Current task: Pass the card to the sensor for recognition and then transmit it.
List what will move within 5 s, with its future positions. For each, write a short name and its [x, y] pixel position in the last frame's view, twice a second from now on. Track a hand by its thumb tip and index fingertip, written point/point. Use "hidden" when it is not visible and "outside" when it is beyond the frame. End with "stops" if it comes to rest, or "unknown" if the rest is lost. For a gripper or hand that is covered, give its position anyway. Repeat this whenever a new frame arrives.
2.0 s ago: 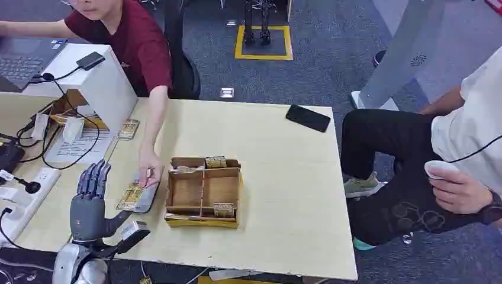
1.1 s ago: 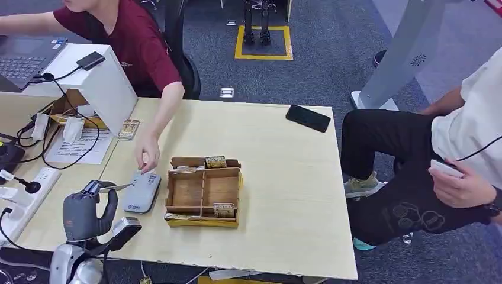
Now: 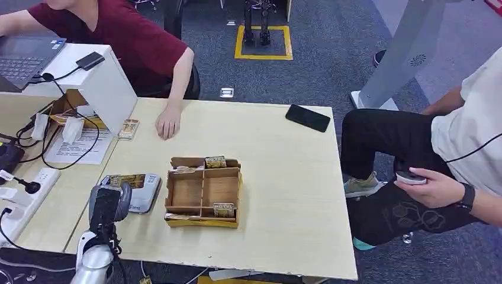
gold patterned card: [127, 181] [133, 185] [134, 187] [132, 187] [127, 187] [128, 188] [122, 191] [109, 186] [105, 162] [105, 154] [116, 134]
white round handheld device: [411, 177] [406, 186] [402, 195] [396, 208] [394, 217] [403, 207] [412, 198] [406, 176] [396, 165] [405, 159] [449, 131]
robot hand: [125, 184]/[117, 180] [132, 187]/[122, 183] [133, 188]/[123, 184] [131, 189]/[121, 183] [126, 190]/[116, 183] [124, 192]/[115, 188] [120, 198]/[110, 196] [108, 194]/[98, 192] [102, 169]/[89, 165] [104, 160]/[86, 155] [137, 172]/[104, 143]
human hand on the left: [157, 128]/[160, 137] [157, 128]/[160, 137] [157, 128]/[160, 137] [158, 129]/[161, 137] [158, 129]/[161, 138] [159, 129]/[162, 138] [159, 129]/[162, 137] [153, 127]/[154, 135] [115, 143]/[125, 154] [110, 146]/[113, 156] [120, 129]/[118, 136]
human hand on the right: [410, 169]/[395, 182] [403, 179]/[390, 193] [398, 187]/[387, 202] [392, 200]/[382, 215] [390, 208]/[381, 225] [403, 198]/[386, 210] [411, 190]/[394, 200] [403, 166]/[389, 176] [393, 156]/[381, 164] [405, 150]/[387, 159] [447, 122]/[440, 123]

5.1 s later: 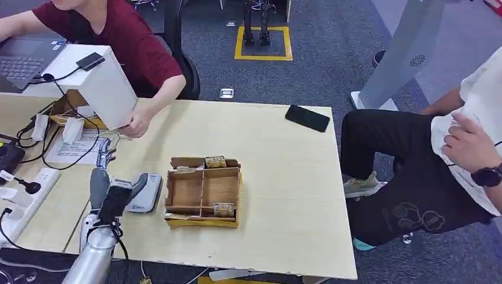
gold patterned card: [119, 129] [132, 119] [134, 119] [132, 122] stops
white round handheld device: [460, 124] [447, 122] [431, 123] [421, 127] [415, 130] [412, 131] [414, 129] [420, 122] [420, 119] [424, 117] [420, 119]
robot hand: [145, 175]/[108, 140] [182, 211]/[167, 165] [194, 215]/[193, 178] [190, 207]/[188, 169] [185, 199]/[180, 158] [183, 193]/[176, 152] [182, 189]/[173, 149] [183, 189]/[174, 149] [187, 193]/[180, 153] [187, 191]/[180, 152] [186, 190]/[176, 149]
human hand on the left: [122, 125]/[119, 131] [131, 115]/[134, 123] [133, 113]/[134, 120] [130, 118]/[130, 127] [128, 122]/[128, 132] stops
human hand on the right: [457, 115]/[453, 115] [443, 111]/[438, 111] [427, 116]/[419, 116] [417, 121]/[409, 122] [411, 124]/[402, 126] [407, 126]/[399, 127] [409, 124]/[400, 125] [416, 117]/[408, 118] [416, 114]/[408, 115] [420, 111]/[412, 112] [416, 115]/[408, 115]

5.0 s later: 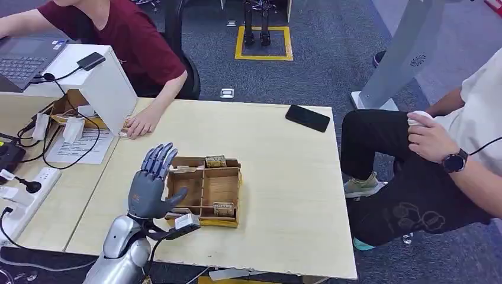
gold patterned card: [187, 169] [187, 169] [187, 169] [187, 169] [187, 169] [187, 169] [187, 169] [187, 169] [181, 164] [166, 149] [156, 137]
white round handheld device: [420, 119] [414, 119] [409, 119] [408, 119] [407, 117] [403, 119] [402, 122] [405, 123] [449, 99] [450, 97] [419, 109]
robot hand: [186, 190]/[176, 149] [186, 190]/[177, 149] [187, 189]/[179, 149] [186, 186]/[177, 146] [190, 187]/[181, 148] [193, 187]/[183, 148] [189, 180]/[186, 154] [181, 173]/[184, 164] [175, 166]/[179, 161] [160, 150]/[164, 144] [150, 138]/[155, 133]
human hand on the left: [127, 125]/[127, 135] [125, 123]/[128, 134] [131, 126]/[136, 136] [165, 145]/[172, 153] [174, 155]/[181, 160] [175, 157]/[183, 161] [175, 158]/[183, 162] [175, 159]/[183, 164] [173, 158]/[182, 163] [156, 141]/[175, 149] [135, 120]/[167, 128]
human hand on the right: [416, 115]/[408, 115] [410, 115]/[402, 115] [405, 114]/[397, 115] [405, 114]/[396, 115] [403, 112]/[395, 113] [400, 115]/[391, 115] [399, 118]/[390, 120] [402, 120]/[394, 121] [445, 96]/[435, 98] [446, 95]/[436, 96] [416, 107]/[406, 109]

